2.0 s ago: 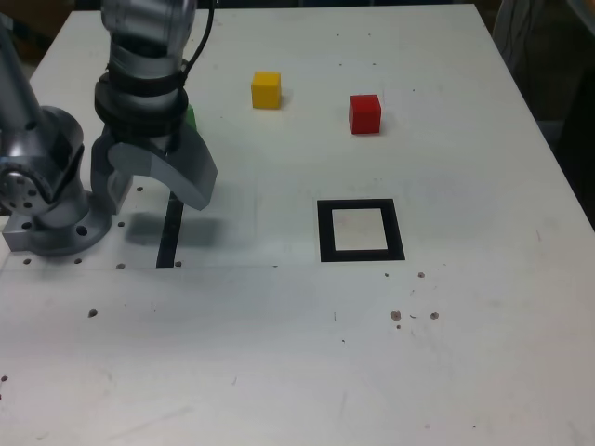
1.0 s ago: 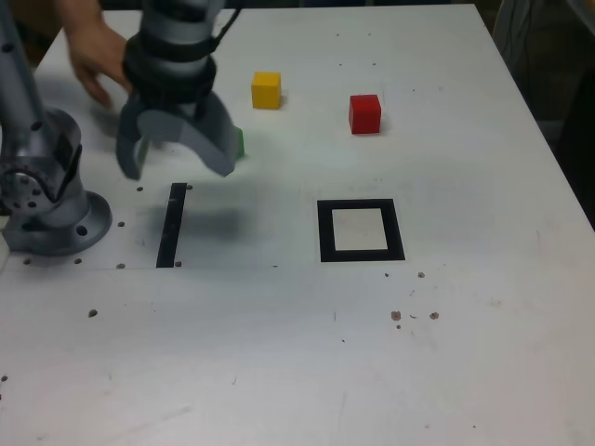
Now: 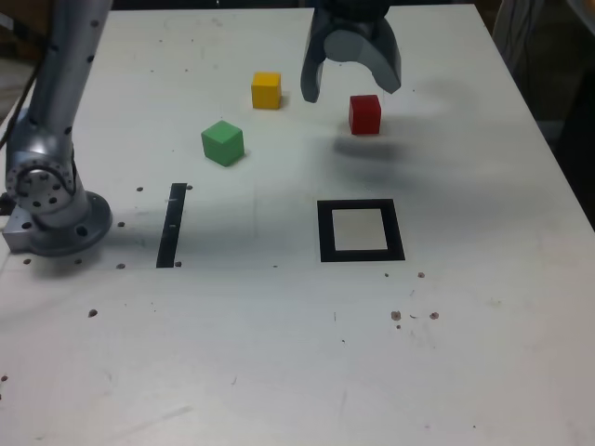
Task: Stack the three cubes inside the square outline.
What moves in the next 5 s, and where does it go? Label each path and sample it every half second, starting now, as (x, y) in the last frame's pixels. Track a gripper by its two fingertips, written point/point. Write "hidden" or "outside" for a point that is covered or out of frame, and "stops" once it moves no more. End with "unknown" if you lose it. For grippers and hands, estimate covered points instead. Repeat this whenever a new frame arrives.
red cube: (365, 114) (365, 114) (366, 114) (366, 115) (366, 114) (366, 110) (353, 167) (351, 207) (354, 217) (358, 227) (359, 226)
gripper: (385, 107)/(317, 92) (388, 121)/(328, 107) (394, 135)/(343, 124) (373, 131)/(351, 128) (361, 127)/(351, 125) (361, 114)/(350, 112) (348, 184)/(335, 182) (348, 220)/(335, 219) (357, 229)/(339, 227) (396, 243)/(340, 234) (411, 229)/(331, 217)

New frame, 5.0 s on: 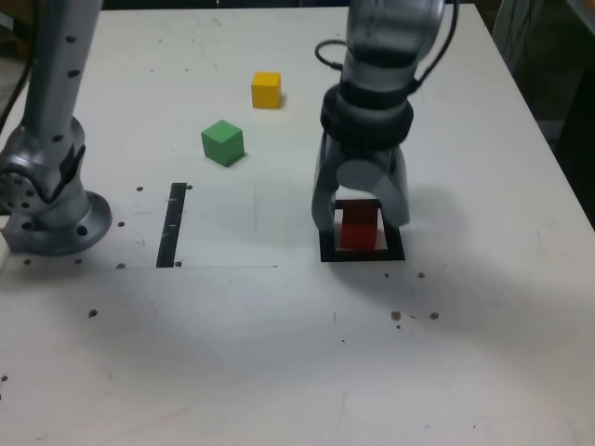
yellow cube: (266, 90) (266, 90) (266, 90) (266, 90) (266, 90) (267, 85) (270, 73) (272, 60) (289, 96) (334, 174) (342, 190)
gripper: (411, 229)/(331, 217) (355, 101)/(281, 93) (286, 57)/(221, 46) (294, 90)/(234, 77) (294, 108)/(242, 96) (291, 107)/(256, 99) (271, 103)/(256, 100) (273, 73)/(263, 71) (287, 111)/(276, 109) (331, 188)/(319, 186) (338, 203)/(326, 201)

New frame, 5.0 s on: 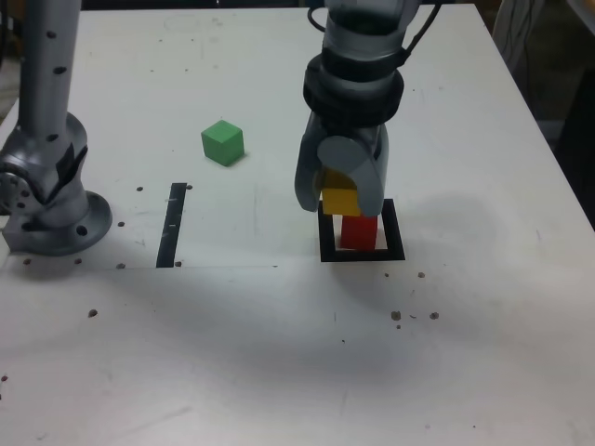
yellow cube: (342, 190) (349, 194) (356, 198) (360, 201) stops
green cube: (223, 143) (223, 143) (223, 143) (223, 143) (223, 143) (223, 143) (223, 143) (227, 142) (232, 141) (250, 107) (284, 103)
gripper: (338, 203)/(326, 201) (352, 211)/(339, 208) (386, 222)/(344, 214) (415, 224)/(338, 207) (309, 134)/(233, 121) (240, 110)/(175, 121) (253, 131)/(199, 147) (242, 144)/(209, 153) (228, 149)/(213, 153) (243, 132)/(233, 133) (323, 126)/(312, 125)

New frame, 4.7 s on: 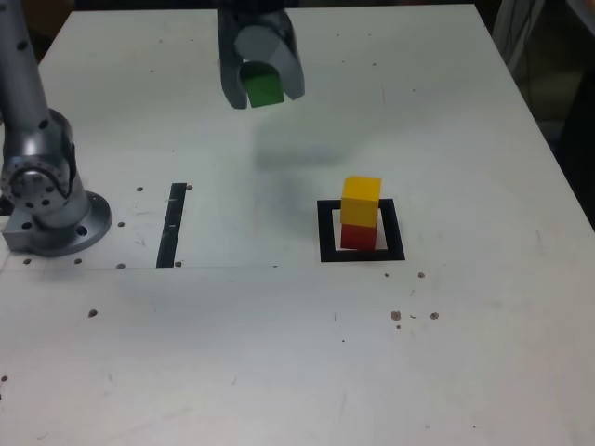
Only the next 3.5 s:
green cube: (261, 85) (299, 115) (336, 146) (360, 168) (360, 171) stops
gripper: (262, 98)/(252, 98) (343, 149)/(332, 148) (352, 175)/(341, 173) (367, 185)/(344, 180) (401, 200)/(341, 186) (411, 184)/(327, 164) (291, 136)/(202, 112) (222, 196)/(141, 174)

